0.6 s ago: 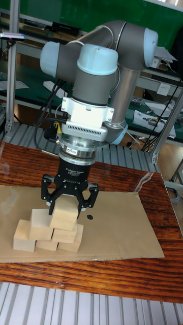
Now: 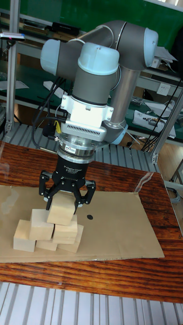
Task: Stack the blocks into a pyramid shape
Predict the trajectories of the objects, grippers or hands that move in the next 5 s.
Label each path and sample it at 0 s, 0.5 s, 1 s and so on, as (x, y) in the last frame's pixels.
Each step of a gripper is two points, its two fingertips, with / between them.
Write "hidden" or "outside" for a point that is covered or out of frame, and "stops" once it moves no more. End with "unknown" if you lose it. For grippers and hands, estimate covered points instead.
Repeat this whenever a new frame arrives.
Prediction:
light wooden block: (61, 208) (61, 209) (61, 210) (60, 212) stops
black two-finger gripper: (47, 210)/(74, 214) (47, 211)/(74, 215) (47, 212)/(74, 215) (45, 212)/(75, 216) (44, 211)/(76, 215) (45, 209)/(76, 213) (45, 207)/(77, 211) (45, 204)/(76, 208) (45, 201)/(76, 205) (59, 198)/(83, 202) (76, 196)/(92, 199)

